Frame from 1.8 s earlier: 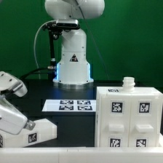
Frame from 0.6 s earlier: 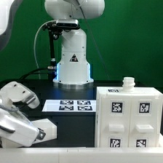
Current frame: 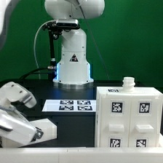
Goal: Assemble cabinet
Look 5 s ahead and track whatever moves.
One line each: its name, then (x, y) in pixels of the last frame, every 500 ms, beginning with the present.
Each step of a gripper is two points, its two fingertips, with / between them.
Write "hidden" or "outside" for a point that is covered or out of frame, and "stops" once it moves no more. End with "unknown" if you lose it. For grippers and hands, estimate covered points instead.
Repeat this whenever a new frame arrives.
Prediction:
white rectangular cabinet top: (27, 135) (27, 135) (27, 134) (31, 114) (34, 99) (36, 104) (41, 109) (44, 115) (44, 116) (47, 116) (50, 117)
gripper: (25, 121)/(39, 134) (27, 124)/(40, 136) (27, 122)/(38, 130) (34, 91)/(50, 92) (32, 99)/(50, 99) (28, 103)/(45, 105) (35, 112)/(54, 114) (36, 118)/(56, 121) (33, 118)/(60, 122) (40, 100)/(69, 101) (37, 93)/(65, 91)

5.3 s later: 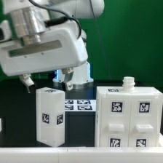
gripper: (33, 94)/(63, 91) (30, 103)/(60, 102) (26, 107)/(51, 112) (26, 107)/(50, 113) (26, 108)/(49, 114) (33, 99)/(58, 105) (35, 107)/(60, 113) (39, 114)/(63, 122) (38, 115)/(59, 125) (38, 116)/(54, 125) (39, 117)/(53, 125)

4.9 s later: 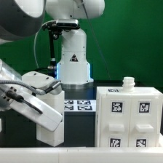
white rectangular cabinet top: (50, 116) (49, 108) (52, 92) (78, 69) (102, 68) (128, 62) (144, 63) (141, 64) (129, 63) (141, 65) (133, 72)
gripper: (39, 117)/(53, 125) (36, 107)/(51, 113) (35, 97)/(53, 101) (67, 62)/(91, 63) (93, 62)/(119, 62) (124, 59)/(155, 54) (132, 58)/(161, 54) (124, 57)/(154, 55) (116, 57)/(147, 55) (128, 61)/(158, 57) (115, 66)/(144, 65)

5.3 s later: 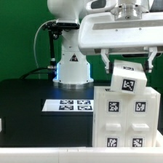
white rectangular cabinet top: (129, 77) (131, 77) (129, 78) (126, 80) (128, 80) (128, 80) (127, 80) (128, 80) (132, 79) stops
white cabinet body with doors: (126, 120) (127, 120) (128, 120) (128, 120) (128, 121) (129, 121) (128, 121) (128, 121) (131, 121) stops
gripper: (114, 70)/(144, 70) (117, 71)/(146, 70) (110, 72)/(150, 72) (106, 68)/(148, 70) (118, 81)/(159, 83) (107, 76)/(149, 79) (113, 77)/(142, 78) (115, 77)/(138, 79) (126, 77)/(134, 78) (133, 77)/(129, 79) (135, 77)/(129, 78)

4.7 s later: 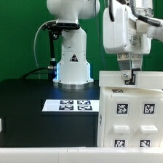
white cabinet body with doors: (132, 122) (131, 121) (131, 121) (131, 121) (131, 121) (131, 121) (131, 121) (131, 121) (131, 121) (130, 121) (127, 121)
gripper: (136, 77)/(129, 79) (133, 74)/(133, 74) (133, 64)/(152, 60) (117, 64)/(157, 59) (111, 64)/(155, 60) (112, 65)/(148, 64) (111, 67)/(140, 66) (106, 68)/(138, 65) (111, 75)/(144, 72) (112, 80)/(141, 78) (113, 79)/(140, 80)

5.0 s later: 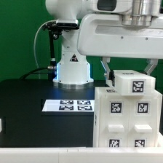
white cabinet body with doors: (127, 121) (127, 121) (128, 121) (130, 121) (131, 121) (131, 121) stops
gripper: (113, 79)/(140, 80) (116, 78)/(142, 82) (120, 77)/(136, 83) (131, 77)/(134, 83) (138, 79)/(133, 84) (136, 71)/(147, 75) (129, 68)/(158, 69) (125, 70)/outside (116, 71)/(153, 67) (117, 69)/(143, 68) (123, 80)/(141, 78)

